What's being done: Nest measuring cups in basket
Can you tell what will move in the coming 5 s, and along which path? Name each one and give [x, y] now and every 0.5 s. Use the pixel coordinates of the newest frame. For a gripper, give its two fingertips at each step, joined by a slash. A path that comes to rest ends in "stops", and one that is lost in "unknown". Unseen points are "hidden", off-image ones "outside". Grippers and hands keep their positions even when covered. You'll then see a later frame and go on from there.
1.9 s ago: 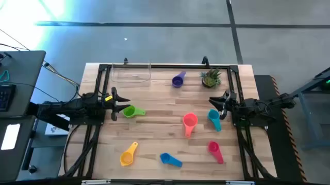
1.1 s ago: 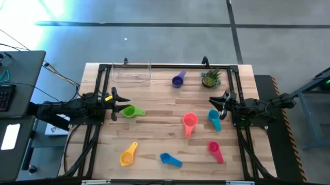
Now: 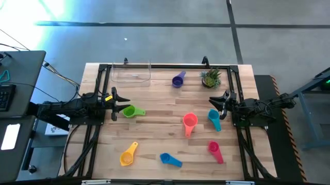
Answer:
green measuring cup: [133, 111] [133, 111] [133, 111] [133, 111] [133, 111] [133, 111] [133, 111] [133, 111] [133, 111] [134, 112] [140, 114]
robot's left gripper: [130, 101]/[131, 105] [130, 101]/[131, 105] [130, 101]/[130, 105] [127, 93]/[127, 97] [128, 97]/[129, 100] [128, 107]/[129, 111] [129, 111]/[130, 117] [131, 112]/[133, 117] [132, 113]/[133, 116] [133, 115]/[133, 115] [138, 118]/[138, 118]

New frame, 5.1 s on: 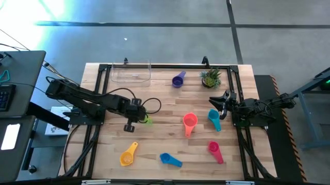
green measuring cup: [141, 115] [156, 119] [170, 121] [179, 117] [187, 116] [188, 117] [189, 121] [189, 122] [188, 121] stops
robot's left gripper: [141, 118]/[141, 119] [152, 120]/[152, 120] [166, 123]/[166, 123] [178, 117]/[178, 117] [184, 117]/[184, 117] [184, 119]/[184, 119] [185, 122]/[184, 122] [186, 122]/[185, 122] [185, 122]/[185, 122] [183, 121]/[183, 121] [183, 120]/[182, 121]

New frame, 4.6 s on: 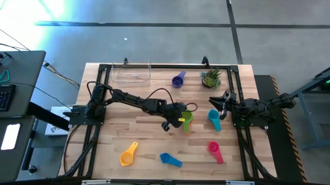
robot's left gripper: [183, 121]/[183, 121] [183, 120]/[182, 121] [180, 118]/[179, 119] [170, 116]/[169, 118] [160, 110]/[160, 112] [144, 101]/[145, 103] [130, 108]/[130, 110] [127, 115]/[127, 117] [127, 111]/[128, 113] [124, 99]/[125, 101] [118, 91]/[119, 92]
robot's right gripper: [209, 100]/[209, 98] [209, 100]/[209, 98] [209, 100]/[209, 98] [209, 100]/[209, 98] [209, 100]/[209, 98] [209, 100]/[209, 98] [209, 100]/[209, 98] [211, 96]/[211, 94] [224, 87]/[223, 85] [228, 78]/[229, 76] [214, 79]/[215, 76]

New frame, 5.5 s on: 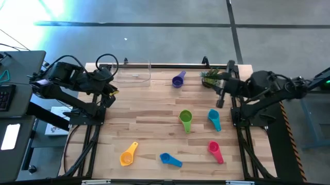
robot's left gripper: [117, 89]/[118, 91] [117, 89]/[118, 91] [117, 87]/[118, 88] [115, 73]/[116, 75] [113, 70]/[115, 71] stops
robot's right gripper: [202, 80]/[203, 76] [188, 74]/[189, 71] [181, 73]/[182, 70] [176, 83]/[176, 79] [178, 87]/[177, 84] [179, 88]/[178, 84] [179, 87]/[179, 85] [179, 86]/[179, 85] [179, 85]/[179, 85] [174, 83]/[174, 83] [174, 89]/[174, 89]

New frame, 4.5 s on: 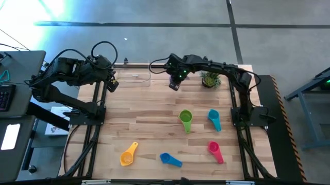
purple measuring cup: [179, 78] [180, 86] [182, 95] [186, 107] [188, 118] [188, 124] [188, 122] stops
robot's left gripper: [113, 70]/[115, 72] [114, 70]/[115, 72] [115, 74]/[116, 76] [115, 75]/[116, 77] [115, 75]/[116, 77] [116, 78]/[117, 80] stops
robot's right gripper: [174, 83]/[174, 83] [174, 89]/[174, 89] [174, 95]/[174, 95] [178, 103]/[178, 103] [181, 111]/[181, 111] [181, 116]/[181, 116] [182, 113]/[182, 113] [182, 113]/[182, 113] [182, 112]/[182, 112] [181, 112]/[182, 112] [185, 112]/[186, 112]

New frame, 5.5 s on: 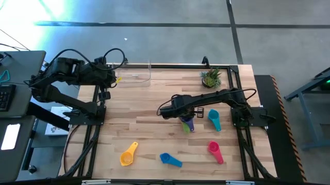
robot's left gripper: [116, 78]/[117, 80] [118, 77]/[119, 79] [118, 77]/[119, 79] [118, 77]/[119, 79] [119, 76]/[121, 78] [121, 77]/[122, 78] stops
robot's right gripper: [188, 113]/[190, 113] [189, 101]/[191, 100] [193, 89]/[195, 88] [200, 85]/[201, 83] [200, 97]/[201, 96] [195, 109]/[196, 108] [190, 110]/[190, 108] [190, 109]/[191, 105] [189, 112]/[189, 108] [187, 112]/[188, 109] [187, 111]/[188, 111]

